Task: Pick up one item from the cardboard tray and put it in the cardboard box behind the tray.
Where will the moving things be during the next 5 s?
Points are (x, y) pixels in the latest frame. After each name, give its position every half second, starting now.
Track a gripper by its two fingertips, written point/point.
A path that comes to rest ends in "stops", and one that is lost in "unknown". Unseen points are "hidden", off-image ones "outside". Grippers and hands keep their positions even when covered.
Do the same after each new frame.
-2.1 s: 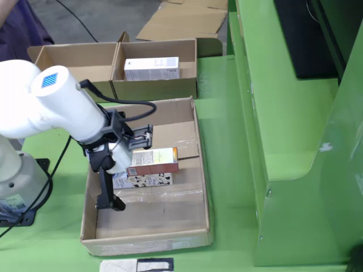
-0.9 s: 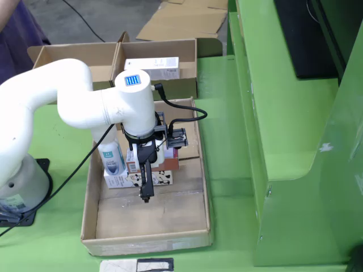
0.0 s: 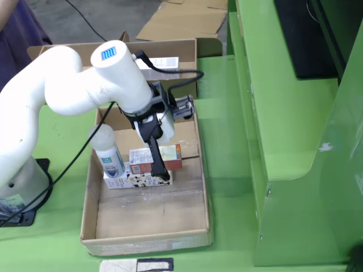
robot's right gripper: (163, 134)/(168, 179) (167, 124)/(173, 169) (167, 124)/(173, 169) (164, 127)/(171, 171) (159, 128)/(169, 170) (154, 138)/(163, 180) (154, 138)/(163, 180) (154, 138)/(163, 180) (157, 147)/(164, 189) (163, 151)/(170, 193) (163, 151)/(170, 193)

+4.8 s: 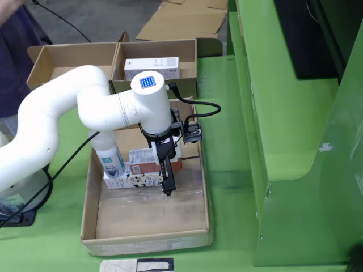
red and white carton: (155, 160) (155, 160) (155, 160) (155, 163) (155, 168) (155, 168) (155, 168) (155, 168) (155, 167) (163, 163) (167, 144)
robot's right gripper: (163, 151)/(170, 193) (163, 151)/(170, 193) (164, 159)/(170, 191) (166, 166)/(169, 185) (166, 167)/(170, 183) (166, 167)/(170, 183) (166, 167)/(170, 183) (166, 167)/(169, 184) (166, 163)/(169, 180) (171, 158)/(174, 175) (174, 141)/(178, 158)

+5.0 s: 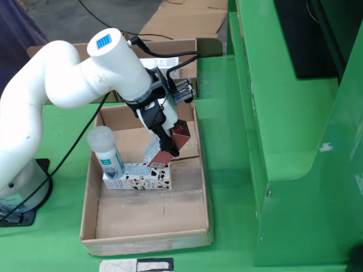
red and white carton: (167, 144) (161, 131) (161, 114) (166, 94) (173, 72) (182, 52) (174, 41) (153, 31) (129, 37) (115, 53) (108, 63)
robot's right gripper: (174, 141)/(178, 158) (167, 129)/(171, 146) (168, 111)/(172, 127) (174, 82)/(177, 98) (184, 66)/(191, 78) (187, 44)/(197, 49) (176, 32)/(188, 33) (153, 26)/(167, 24) (128, 34)/(143, 31) (114, 49)/(130, 45) (108, 61)/(124, 56)

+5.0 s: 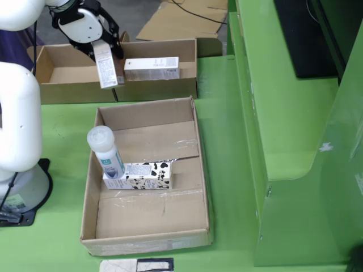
red and white carton: (108, 63) (112, 55) (144, 43) (176, 32) (191, 25) (168, 12) (150, 20) (137, 31) (127, 56) (124, 66) (126, 67)
robot's right gripper: (108, 61)/(124, 56) (111, 53)/(127, 45) (132, 48)/(147, 38) (176, 63)/(189, 49) (185, 19)/(193, 2) (163, 10)/outside (146, 15)/(157, 2) (131, 27)/(143, 16) (120, 56)/(135, 49) (119, 72)/(134, 66) (126, 71)/(140, 64)

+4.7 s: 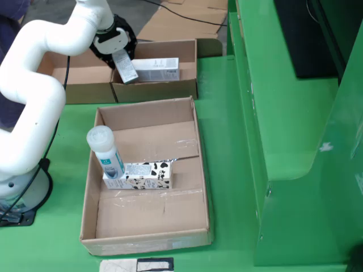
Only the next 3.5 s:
red and white carton: (125, 66) (127, 67) (128, 68) (129, 69) (129, 71) stops
robot's right gripper: (123, 70)/(137, 64) (126, 71)/(140, 64) (126, 71)/(140, 64) (121, 72)/(144, 62) (117, 76)/(151, 61) (116, 75)/(153, 58) stops

